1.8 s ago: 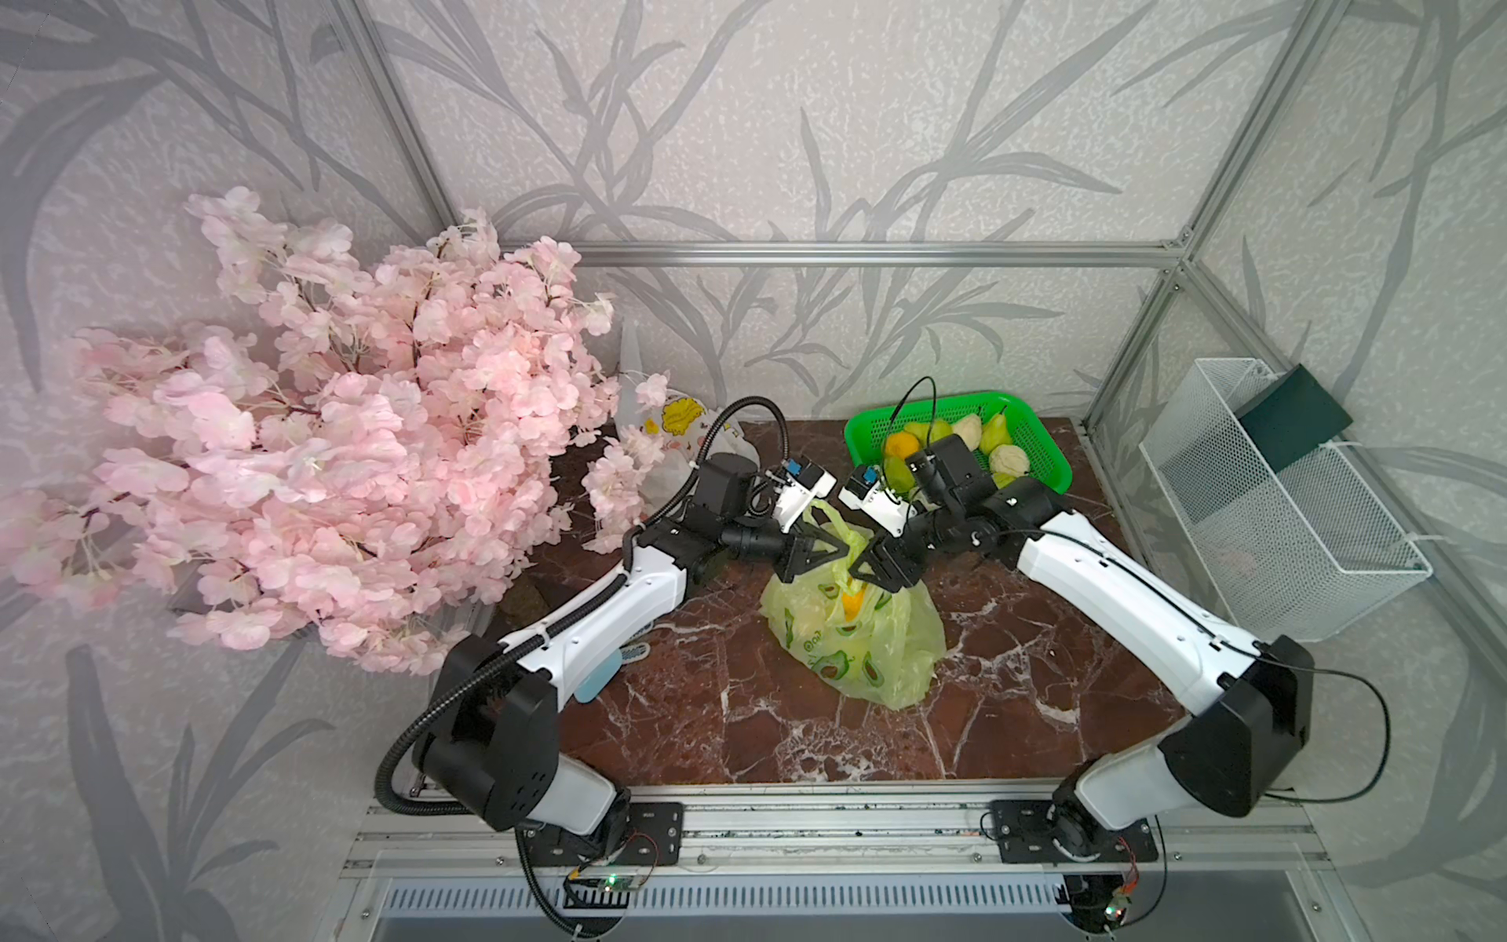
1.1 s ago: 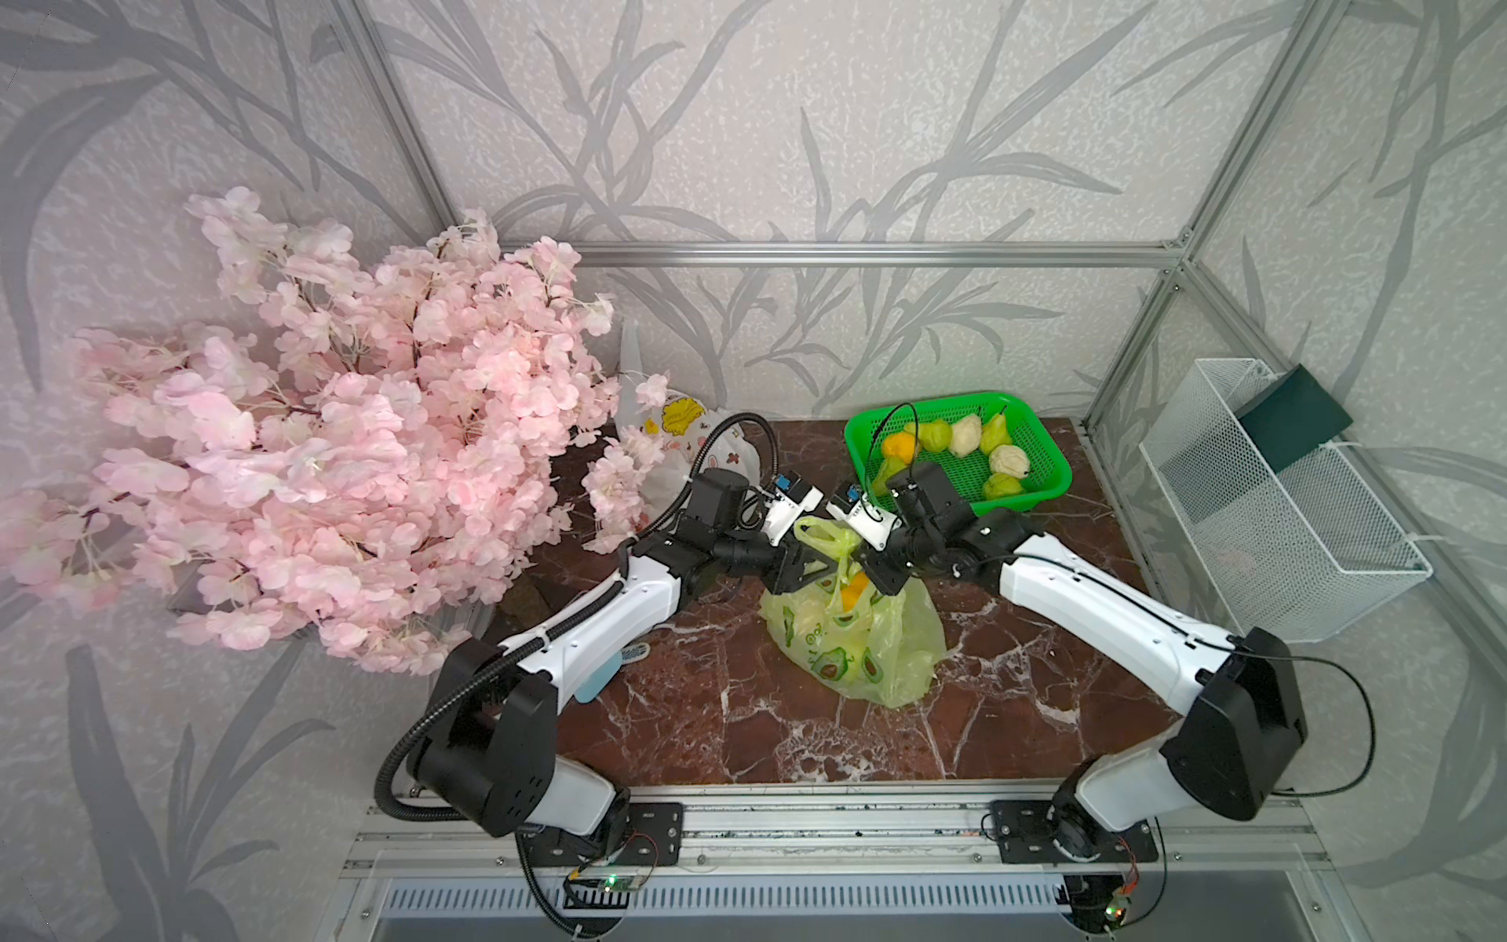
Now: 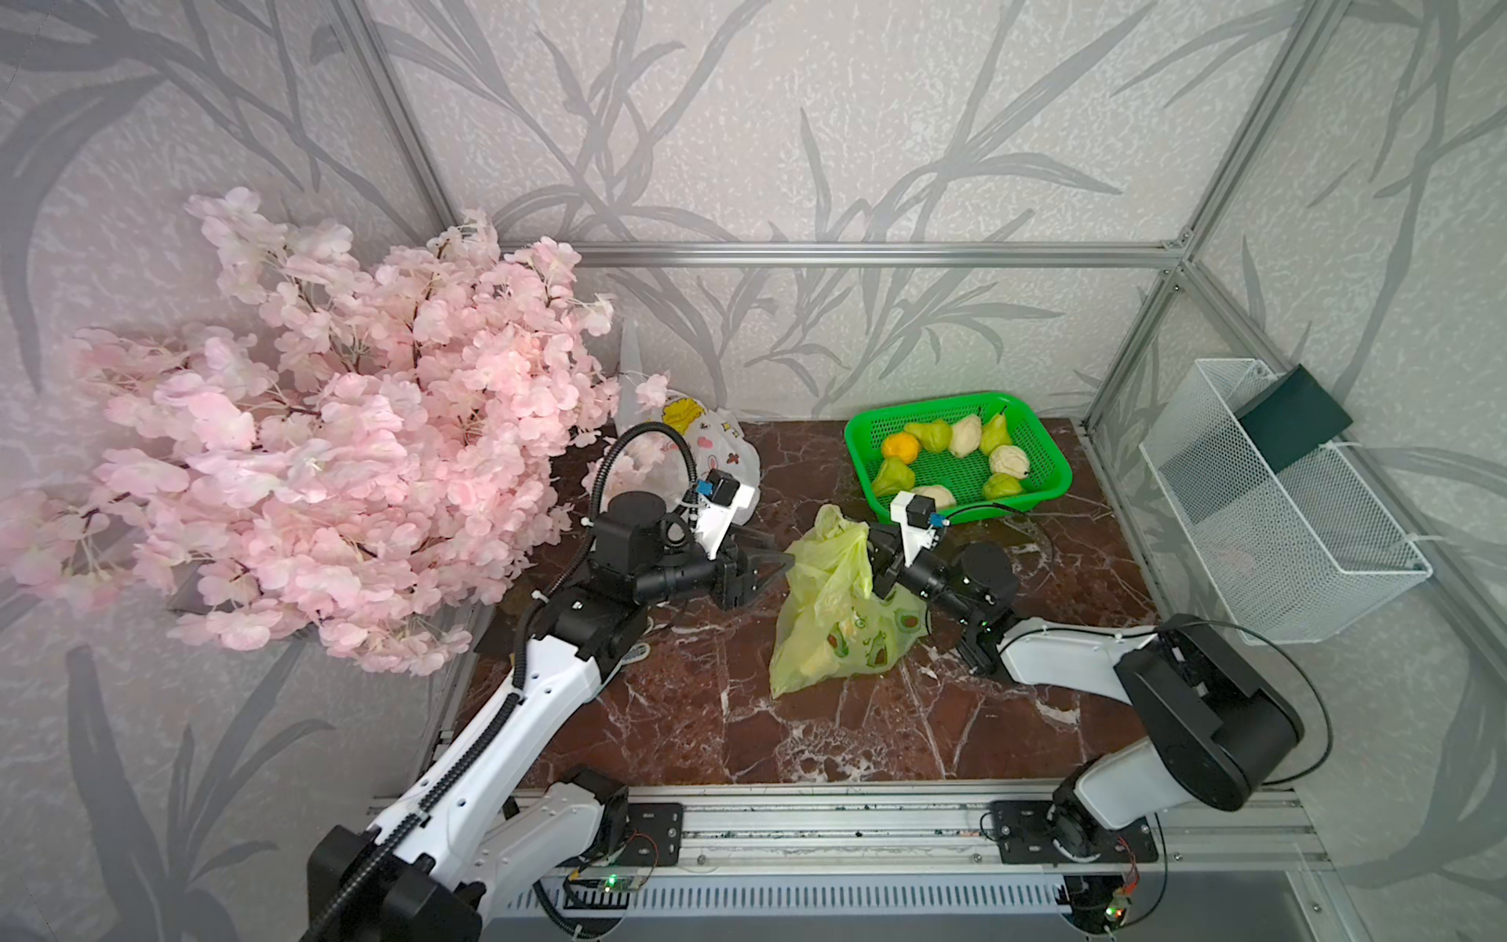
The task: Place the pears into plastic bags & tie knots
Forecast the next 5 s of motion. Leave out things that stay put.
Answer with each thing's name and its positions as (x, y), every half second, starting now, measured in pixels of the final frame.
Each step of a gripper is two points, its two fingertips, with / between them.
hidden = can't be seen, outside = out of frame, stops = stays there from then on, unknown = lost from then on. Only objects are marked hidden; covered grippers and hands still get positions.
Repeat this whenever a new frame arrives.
yellow-green plastic bag: (843, 605) (840, 599) (837, 587) (836, 586) (835, 587) (833, 589) (831, 592) (829, 593) (812, 603) stops
robot's left gripper: (776, 543)/(795, 562) (821, 552)/(828, 557) (810, 561)/(821, 567) (811, 531)/(827, 531) (829, 525)/(834, 524) (807, 520)/(808, 520) (799, 522)/(800, 522) (792, 524)/(793, 524) (739, 549)/(740, 549) (720, 581)/(722, 581) (692, 541)/(724, 544)
robot's right gripper: (844, 524)/(845, 522) (837, 513)/(838, 512) (841, 503)/(842, 502) (838, 507)/(838, 506) (836, 507)/(837, 506) (856, 515)/(870, 507) (816, 552)/(846, 536) (844, 555)/(847, 553) (924, 562)/(926, 561) (940, 571)/(960, 572) (822, 596)/(866, 559)

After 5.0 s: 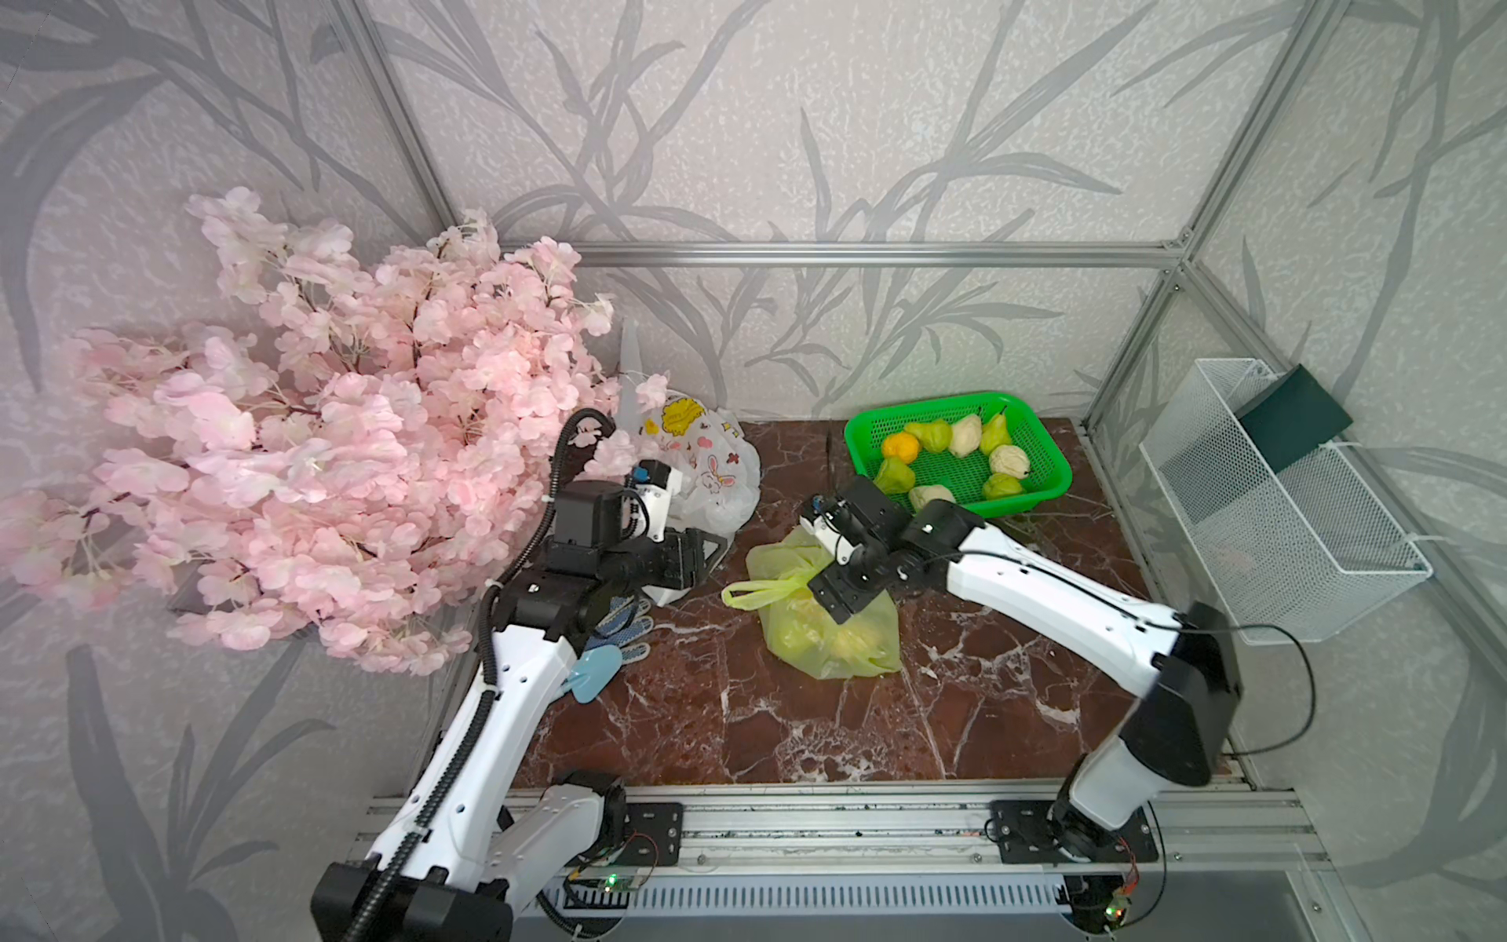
yellow-green plastic bag: (824, 605) (843, 612) (1055, 603) (1070, 606) (1085, 610) stops
white plastic bag with cartoon print: (695, 471) (695, 471) (695, 471) (695, 473) (695, 476) (702, 443) (810, 431) (794, 537) (782, 569) (775, 569) (799, 523)
robot's left gripper: (692, 541)/(724, 544) (669, 526)/(724, 534) (685, 545)/(727, 544) (664, 551)/(710, 543) (662, 498)/(705, 493) (705, 449)/(706, 449) (791, 477)/(792, 477) (735, 603)/(766, 603) (709, 554)/(745, 549) (714, 556)/(748, 549) (666, 496)/(707, 466)
robot's right gripper: (822, 596)/(866, 559) (864, 595)/(867, 592) (1070, 579)/(1074, 579) (1014, 548)/(1060, 546) (889, 565)/(927, 556) (886, 567)/(924, 558) (945, 521)/(984, 530) (910, 531)/(947, 544) (828, 542)/(865, 560) (809, 554)/(811, 555) (833, 511)/(834, 510)

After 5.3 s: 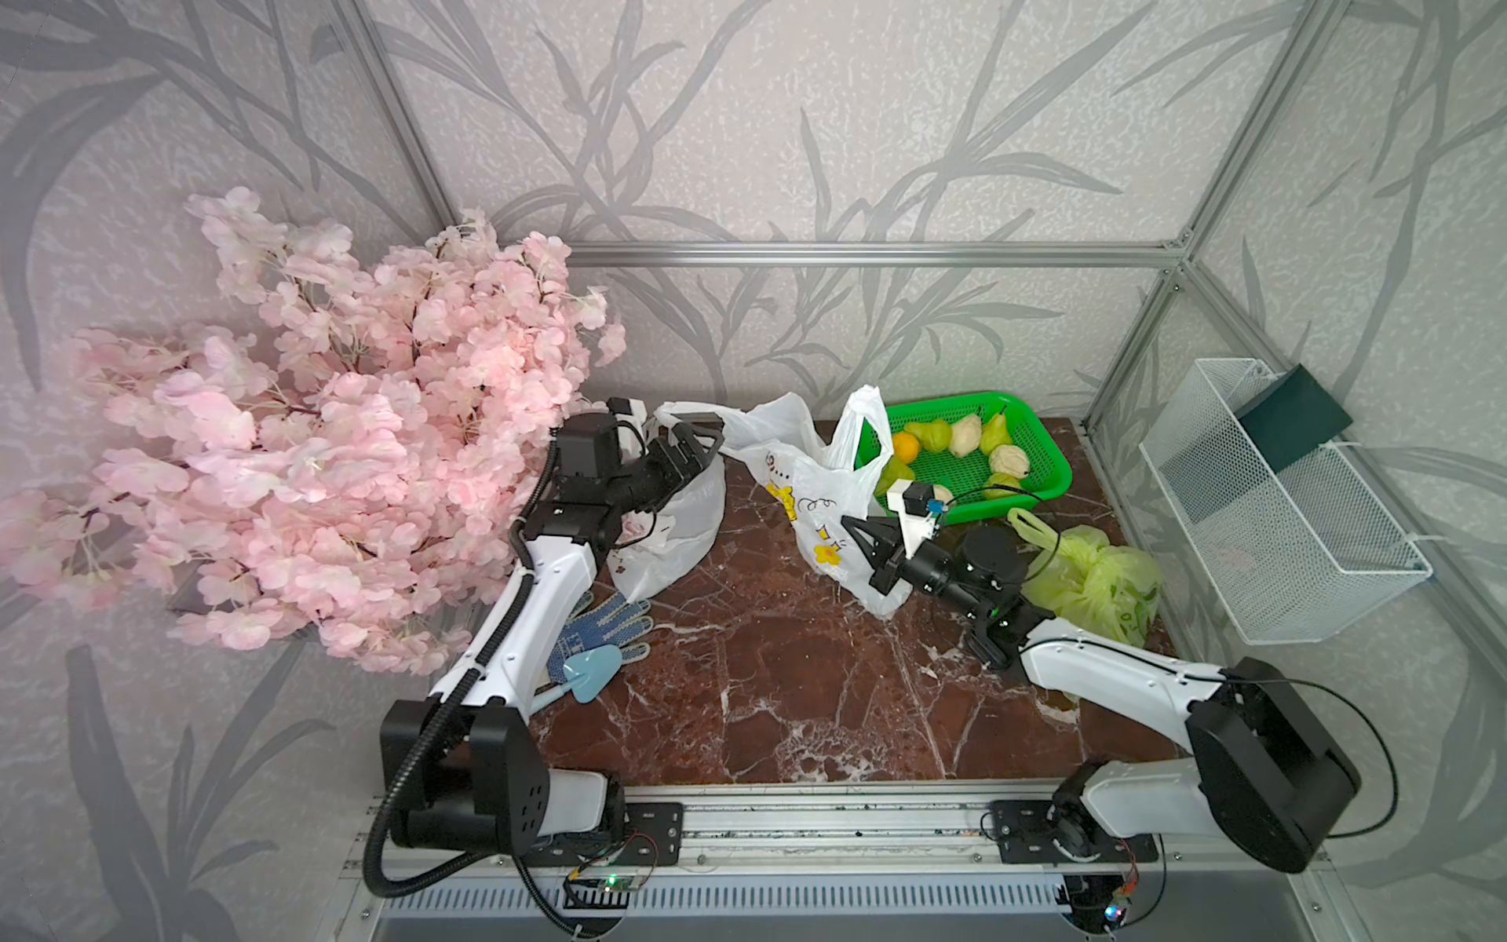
white plastic bag with cartoon print: (824, 499) (812, 511) (768, 502) (771, 517) (775, 532) (769, 543) (770, 546) (784, 548) (797, 550) (803, 553) (787, 546)
robot's left gripper: (685, 470)/(718, 437) (718, 452)/(729, 441) (706, 421)/(707, 420) (756, 406)/(758, 406) (769, 428)/(771, 428) (777, 443)/(778, 442) (777, 445)/(778, 444) (781, 442)/(782, 442) (795, 444)/(796, 443) (838, 440)/(839, 439) (794, 445)/(795, 444)
robot's right gripper: (842, 519)/(844, 518) (828, 525)/(829, 524) (903, 483)/(933, 482) (916, 458)/(955, 467) (872, 463)/(911, 463) (879, 475)/(905, 474) (891, 445)/(911, 445) (850, 438)/(867, 440) (835, 499)/(854, 501) (835, 490)/(853, 491) (832, 477)/(862, 484)

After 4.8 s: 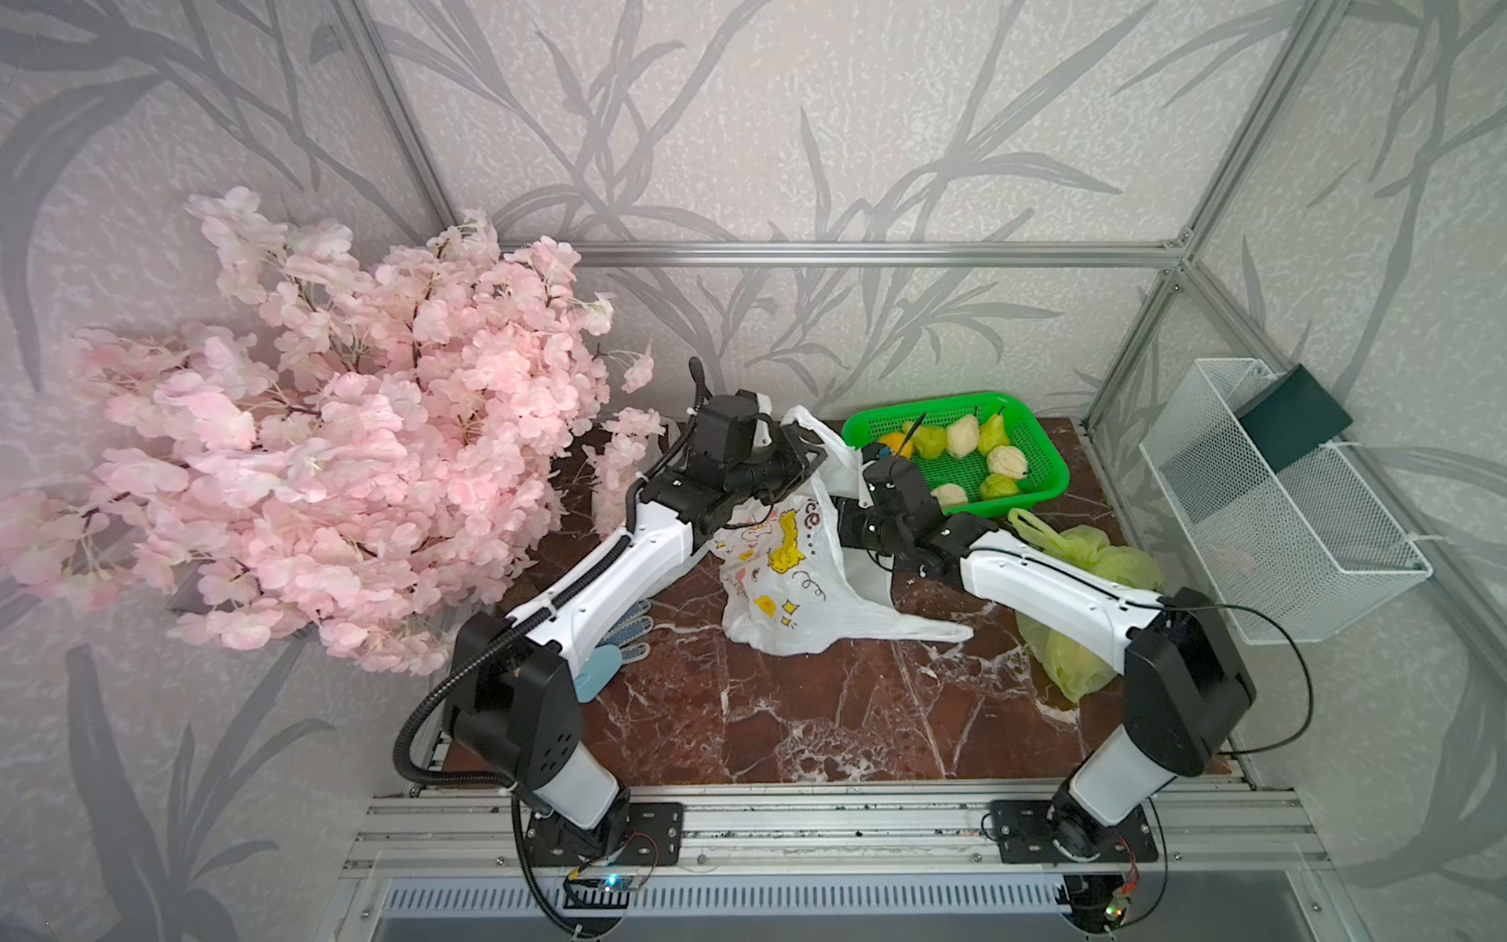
cream pear: (944, 497) (942, 497) (942, 497) (942, 497) (943, 497) (945, 499) (928, 497) (891, 517) (841, 551) (885, 513) hidden
robot's left gripper: (822, 452)/(823, 451) (777, 453)/(778, 452) (776, 469)/(777, 468) (776, 469)/(777, 469) (780, 471)/(781, 470) (779, 471)/(781, 471) (782, 472)/(783, 472) (783, 467)/(785, 467) (792, 472)/(793, 472) stops
robot's right gripper: (815, 512)/(847, 517) (910, 432)/(948, 443) (922, 484)/(967, 484) (932, 477)/(948, 476) (920, 457)/(965, 457) (934, 495)/(966, 497) (932, 469)/(960, 472) (878, 496)/(906, 495) (834, 522)/(864, 523) (889, 484)/(920, 491) (825, 521)/(855, 526)

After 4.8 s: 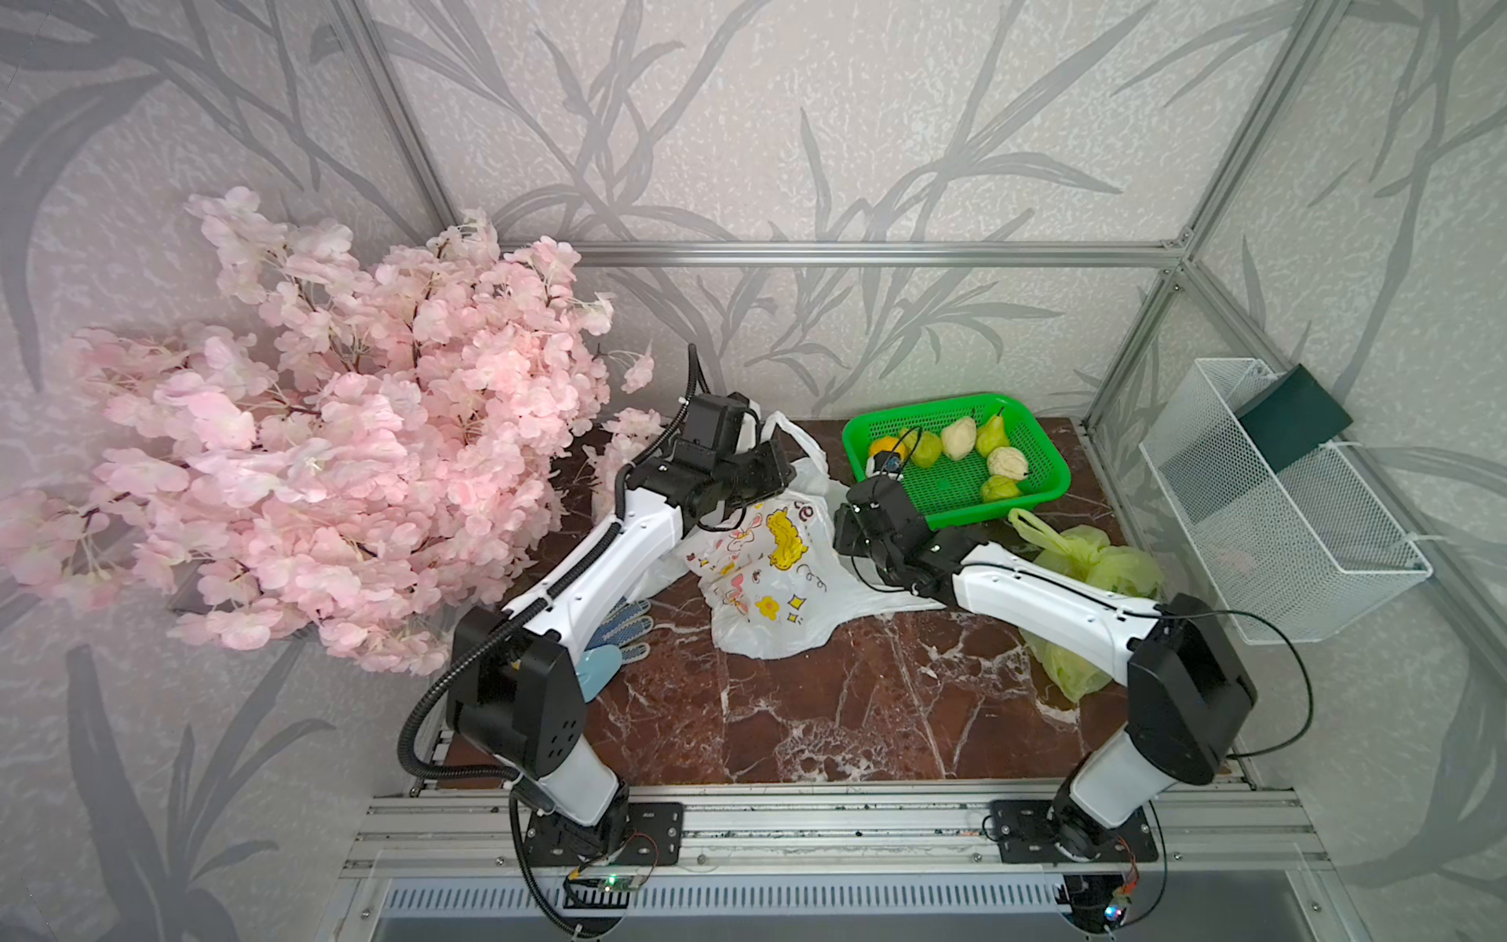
cream pear: (1010, 462) hidden hidden (1011, 463) (999, 465) (941, 485) (857, 535) hidden hidden hidden hidden
yellow-green pear: (1001, 485) hidden hidden (1000, 487) (986, 492) (968, 495) hidden hidden (965, 495) stops
robot's right gripper: (841, 514)/(872, 518) (820, 506)/(859, 515) (958, 429)/(998, 444) (984, 447)/(1026, 454) (992, 458)/(1021, 462) (933, 449)/(962, 453) (845, 510)/(868, 515) (837, 512)/(856, 524) (815, 503)/(832, 513) (885, 462)/(912, 478) (948, 471)/(990, 479)

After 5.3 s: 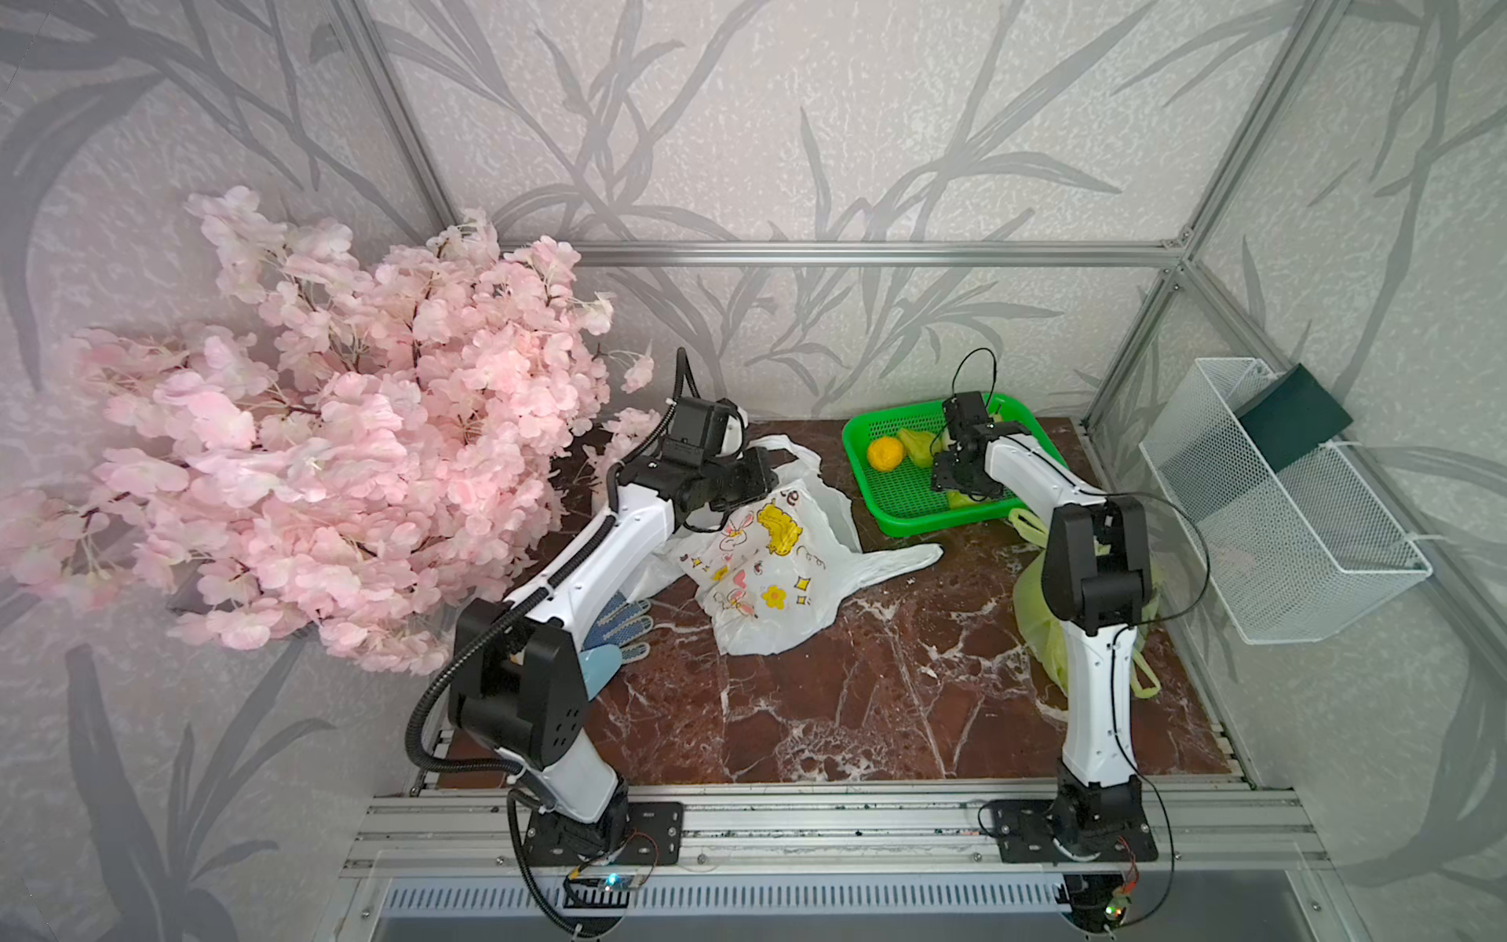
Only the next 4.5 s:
yellow-green pear: (963, 495) (963, 496) (959, 492) (950, 480) (907, 495) (850, 528) hidden hidden hidden hidden
robot's right gripper: (945, 481)/(986, 486) (953, 474)/(971, 475) (944, 458)/(987, 459) (953, 489)/(973, 489) (897, 464)/(919, 464) (820, 507)/(840, 514) (783, 496)/(818, 513) (900, 516)/(939, 539) (897, 551)/(923, 575) (893, 505)/(895, 505)

